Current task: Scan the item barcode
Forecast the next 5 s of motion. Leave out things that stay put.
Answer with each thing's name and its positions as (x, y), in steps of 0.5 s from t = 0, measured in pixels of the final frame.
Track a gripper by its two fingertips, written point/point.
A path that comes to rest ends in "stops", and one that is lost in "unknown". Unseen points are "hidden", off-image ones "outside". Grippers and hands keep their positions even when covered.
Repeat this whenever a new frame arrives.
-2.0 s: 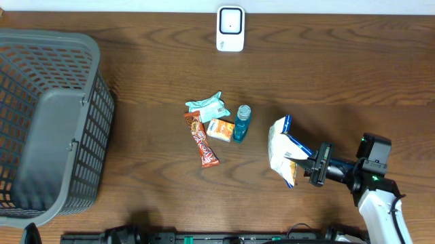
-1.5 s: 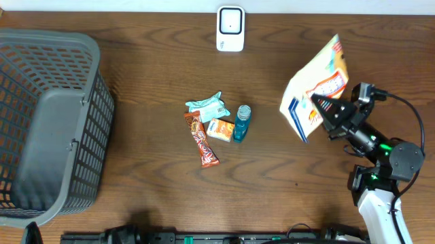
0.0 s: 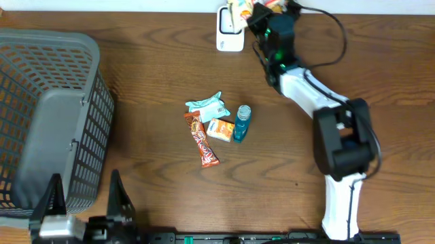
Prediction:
white and yellow snack bag: (253, 7) (245, 7) (242, 7) (264, 9) (361, 42) (405, 101) (416, 162) (417, 174) stops
robot's left gripper: (61, 172)/(115, 168) (79, 158)/(126, 155) (101, 148)/(148, 160) (116, 137)/(161, 157) (127, 129)/(165, 147) (132, 131)/(167, 147) (133, 131)/(168, 148) (137, 134)/(170, 150) (137, 133)/(170, 150) (142, 142)/(173, 156) (143, 143)/(173, 157)
robot's right gripper: (254, 3)/(254, 3) (240, 7)/(240, 7) (238, 7)/(238, 7) outside (364, 30)/(364, 30) (428, 94)/(428, 94) (431, 106)/outside (356, 78)/(374, 107) (295, 98)/(324, 119) (305, 95)/(337, 116) (266, 86)/(298, 101)

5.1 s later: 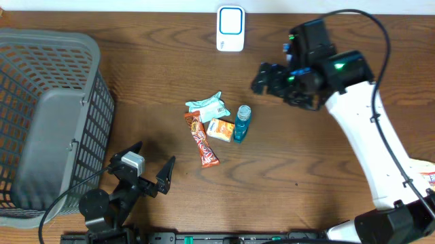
blue mouthwash bottle: (242, 123) (242, 123) (244, 127) (260, 138) (267, 144) (269, 147) (269, 147) (269, 147) (269, 147) (266, 146) (256, 134)
robot's right gripper: (251, 85)/(284, 97) (224, 101)/(258, 105) (236, 114)/(252, 115) (250, 121)/(258, 118) (245, 113)/(264, 99) (246, 111)/(281, 97) (248, 116)/(285, 105) (246, 145)/(283, 137) (249, 143)/(283, 138) (259, 141)/(270, 139) (247, 129)/(255, 124)

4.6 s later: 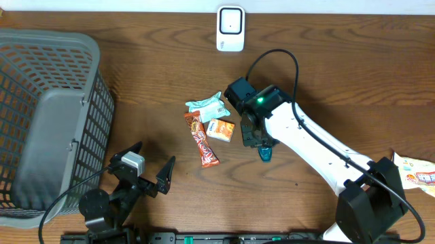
blue mouthwash bottle: (266, 146) (255, 133) (250, 126) stops
robot's right gripper: (259, 140)/(267, 138) (248, 129)/(255, 124) (244, 128)/(251, 117) (236, 128)/(254, 101) (238, 109)/(270, 85) (255, 132)/(289, 109) (234, 123)/(263, 103) (241, 117)/(251, 111) (246, 120)/(255, 115) (244, 120)/(251, 116) (238, 121)/(258, 108)

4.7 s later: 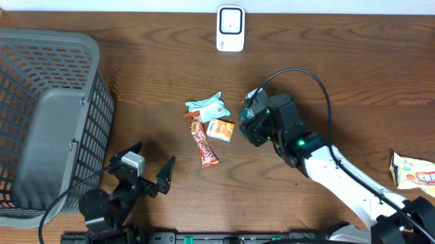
blue mouthwash bottle: (251, 123) (250, 123) (249, 125) (247, 126) (244, 126) (244, 121) (244, 103) hidden (245, 7) (246, 11) (249, 17)
robot's right gripper: (240, 122)/(257, 111) (239, 120)/(259, 108) (244, 116)/(250, 112) (240, 120)/(245, 115) (240, 133)/(241, 127) (244, 114)/(248, 108) (239, 98)/(245, 92) (237, 61)/(245, 55) (238, 15)/(246, 10) (213, 9)/(218, 3) (220, 15)/(223, 8)

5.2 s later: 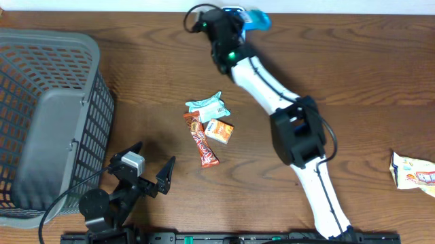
blue mouthwash bottle: (250, 20) (309, 49) (368, 79) (428, 109) stops
small orange and white pack: (219, 131) (219, 131) (219, 131) (219, 131) (219, 131) (219, 131) (219, 131) (219, 131) hidden hidden (245, 121)
robot's right gripper: (237, 18)/(240, 11) (350, 36)/(357, 30) (406, 73)/(418, 70) (402, 87)/outside (331, 13)/(359, 18) (224, 78)/(250, 83) (220, 130)/(245, 113) (213, 132)/(229, 117) (212, 137)/(227, 123) (216, 135)/(218, 133) (236, 124)/(236, 124)

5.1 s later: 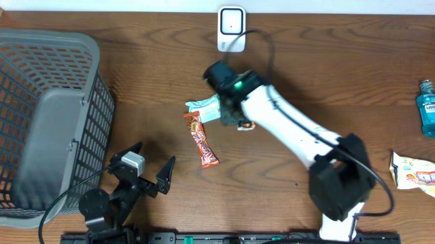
small orange and white pack: (245, 121) (245, 142) (239, 145) (244, 150) (234, 117) (230, 60) (231, 20) (233, 20) (235, 20) hidden (415, 116)
robot's right gripper: (240, 117)/(240, 117) (244, 140)/(244, 140) (240, 141)/(240, 141) (245, 146)/(245, 146) (233, 108)/(233, 108) (230, 49)/(230, 49) (232, 15)/(232, 15) (230, 12)/(230, 12) (241, 18)/(241, 18) (376, 41)/(376, 41) (424, 106)/(424, 106)

